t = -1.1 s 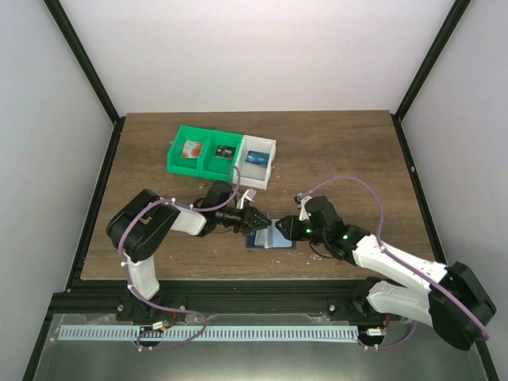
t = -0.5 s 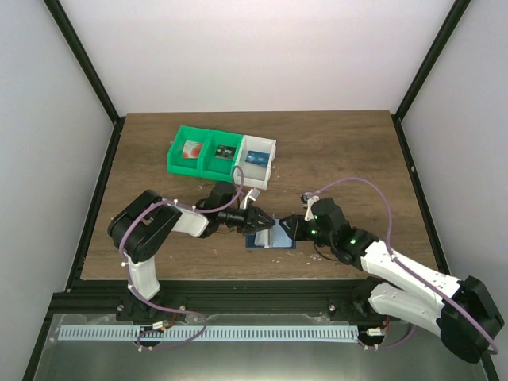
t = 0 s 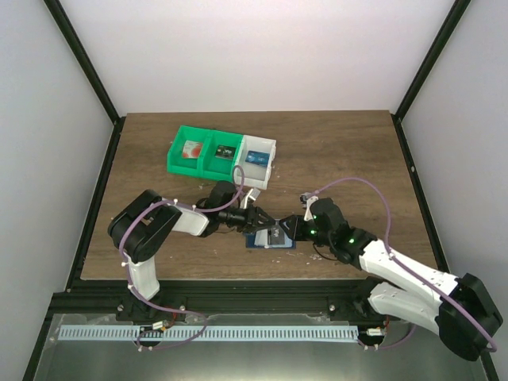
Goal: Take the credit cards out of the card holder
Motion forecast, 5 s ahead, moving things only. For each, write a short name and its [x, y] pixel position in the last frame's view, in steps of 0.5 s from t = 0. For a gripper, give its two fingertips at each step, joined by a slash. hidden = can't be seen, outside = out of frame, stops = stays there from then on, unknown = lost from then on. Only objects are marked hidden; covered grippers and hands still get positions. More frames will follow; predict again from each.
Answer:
black credit card: [276, 234] [275, 233] [275, 232] [275, 232] [275, 232] [271, 232] [262, 224] [244, 199] [220, 166] [213, 143] [217, 142]
robot's left gripper: [273, 224]/[276, 221] [268, 225]/[272, 223] [266, 228]/[271, 226] [269, 228]/[271, 227] [271, 227]/[271, 227] [269, 227]/[269, 227] [258, 223]/[258, 223] [243, 199]/[243, 199] [212, 165]/[212, 165] [209, 140]/[209, 140] [212, 142]/[212, 142]
robot's right gripper: [281, 221]/[287, 221] [280, 225]/[284, 225] [282, 233]/[286, 233] [282, 234]/[285, 235] [281, 234]/[285, 235] [281, 234]/[285, 235] [281, 235]/[285, 235] [280, 231]/[287, 231] [273, 225]/[296, 226] [277, 219]/[300, 219] [279, 218]/[303, 217]

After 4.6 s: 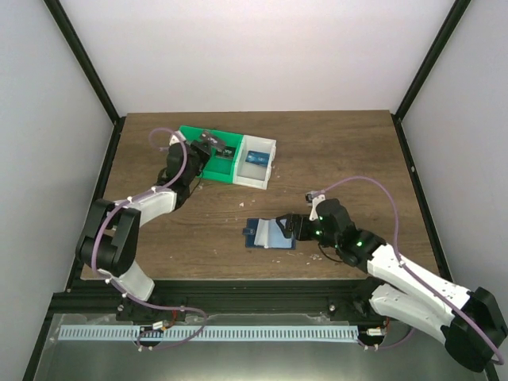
black credit card: [213, 141] [217, 143] [222, 145] [225, 148] stops
robot's left gripper: [208, 139]/[208, 139] [212, 142]/[212, 142] [216, 138]/[216, 138] [220, 143]/[220, 143] [222, 145]/[223, 144] [227, 145]/[227, 143] [229, 148]/[230, 144] [227, 153]/[230, 147] [227, 143]/[230, 136] [210, 133]/[222, 123] [201, 147]/[226, 144]
robot's right gripper: [278, 218]/[301, 218] [279, 218]/[303, 218] [280, 218]/[304, 217] [281, 217]/[305, 217] [282, 216]/[307, 216] [284, 215]/[309, 215] [288, 210]/[313, 211] [294, 208]/[319, 209] [294, 208]/[319, 209] [292, 210]/[316, 211] [292, 204]/[317, 206]

